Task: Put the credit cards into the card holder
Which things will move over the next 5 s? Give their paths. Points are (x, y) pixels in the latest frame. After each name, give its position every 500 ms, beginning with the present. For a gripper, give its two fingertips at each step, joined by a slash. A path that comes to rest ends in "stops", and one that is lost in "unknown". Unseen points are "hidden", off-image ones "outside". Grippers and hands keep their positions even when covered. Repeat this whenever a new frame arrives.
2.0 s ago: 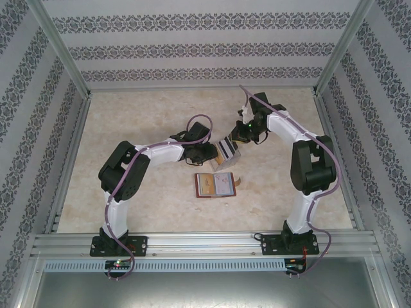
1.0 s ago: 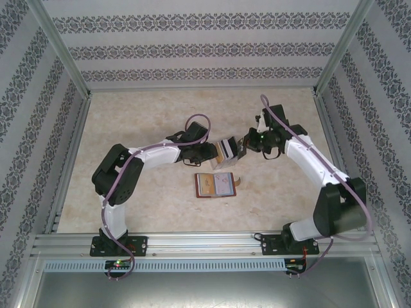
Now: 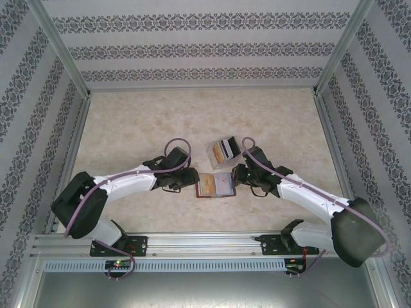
black credit card: (234, 178) (231, 177) (230, 178) (231, 180) (230, 179) (229, 177) (227, 175) (224, 175) (221, 177) (220, 177) (224, 175)
robot's left gripper: (186, 183)/(196, 179) (194, 186)/(199, 184) stops
robot's right gripper: (237, 174)/(237, 174) (232, 176)/(232, 176) (233, 177)/(233, 177) (234, 177)/(234, 177) (233, 177)/(233, 177) (232, 175)/(232, 175) (228, 173)/(228, 173) (224, 173)/(224, 173) (221, 175)/(222, 175) stops

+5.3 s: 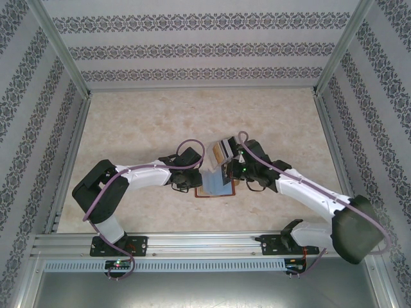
black credit card: (226, 173) (222, 171) (216, 182) (215, 184) (211, 182) (208, 182) stops
robot's left gripper: (195, 184)/(199, 183) (192, 182)/(197, 181) (183, 183)/(190, 182) (188, 181)/(196, 180) (190, 183)/(195, 182) (191, 183)/(196, 182) stops
robot's right gripper: (228, 170)/(228, 170) (224, 169)/(224, 169) (218, 179)/(218, 179) (218, 181)/(218, 181) (215, 180)/(215, 180) (212, 179)/(212, 179) (213, 180)/(218, 181) (211, 179)/(214, 180) (216, 179)/(218, 180) (212, 180)/(214, 180) (212, 178)/(213, 178)

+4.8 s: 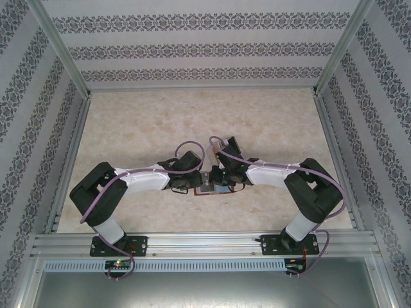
clear plastic card box: (224, 153) (224, 153) (224, 153) (224, 153) (224, 153) (224, 153) (224, 153) (224, 153) (224, 153) (224, 153) (232, 148)
robot's left gripper: (193, 182)/(199, 181) (193, 182)/(199, 181) (192, 182)/(199, 181) (192, 182)/(198, 181) (188, 180)/(195, 178) (187, 173)/(195, 171) (187, 172)/(196, 169) (182, 174)/(190, 170) stops
robot's right gripper: (211, 180)/(212, 180) (212, 181)/(214, 181) (207, 180)/(209, 181) (215, 180)/(217, 180) (221, 168)/(227, 170) (222, 151)/(229, 151) (219, 151)/(224, 149) (219, 151)/(223, 148) (219, 151)/(223, 148) (221, 149)/(225, 146) (223, 147)/(224, 146)

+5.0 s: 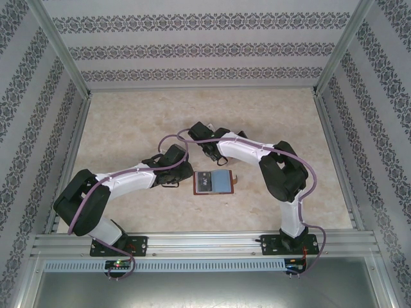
orange credit card: hidden (218, 148) (217, 147) (216, 147) (214, 146) (210, 160) (207, 176) (210, 181) (215, 182) (218, 180) (220, 180)
robot's left gripper: (181, 175)/(189, 171) (183, 174)/(192, 171) (197, 158)/(205, 152) (209, 153)/(213, 148) (208, 147)/(208, 147) (204, 157)/(204, 157) (203, 177)/(203, 177) (207, 181)/(207, 180) (210, 182)/(210, 182) (215, 180)/(215, 180) (215, 180)/(217, 179)
robot's right gripper: (223, 147)/(224, 146) (226, 142)/(226, 142) (232, 145)/(232, 145) (222, 145)/(222, 145) (220, 147)/(221, 147) (220, 159)/(225, 162) (228, 176)/(231, 176) (231, 181)/(234, 181) stops

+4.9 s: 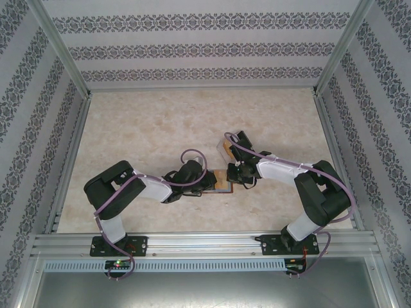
clear plastic card box: (234, 148) (234, 148) (234, 148) (234, 148) (235, 148) (235, 149) (229, 152) stops
white card with black stripe: (236, 144) (236, 144) (236, 144) (236, 144) (236, 145) (236, 146) (231, 149) stops
robot's left gripper: (215, 180)/(216, 179) (214, 179)/(218, 177) (209, 178)/(217, 175) (206, 159)/(216, 154) (215, 153)/(224, 146) (219, 153)/(224, 149) (211, 153)/(217, 151) stops
robot's right gripper: (230, 179)/(232, 180) (229, 179)/(231, 179) (230, 172)/(235, 173) (239, 146)/(244, 147) (238, 140)/(244, 140) (237, 143)/(243, 143) (227, 143)/(234, 141) (226, 146)/(232, 144) (226, 148)/(233, 145) (228, 145)/(235, 142) (230, 142)/(231, 142)

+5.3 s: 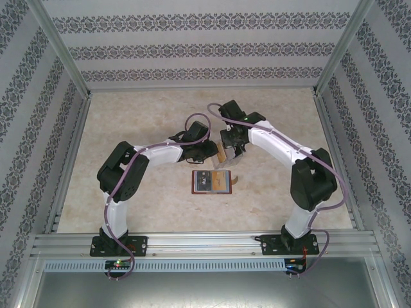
white card with black stripe: (229, 148) (231, 142) (226, 140) (224, 138) (225, 139) (225, 140) (226, 146) (230, 168) (231, 174) (230, 177) (229, 178)
robot's left gripper: (209, 154)/(215, 151) (206, 147)/(217, 141) (214, 142)/(222, 135) (220, 139)/(222, 137) (221, 137)/(221, 137) (220, 139)/(220, 139) (214, 150)/(218, 140) (187, 171)/(197, 164) (187, 180)/(197, 176) (189, 180)/(200, 176) (191, 182)/(198, 179)
robot's right gripper: (232, 140)/(233, 140) (241, 140)/(241, 140) (231, 138)/(231, 138) (230, 138)/(231, 138) (229, 138)/(231, 141) (229, 139)/(230, 140) (230, 141)/(230, 142) (234, 166)/(234, 166) (233, 177)/(233, 177) stops

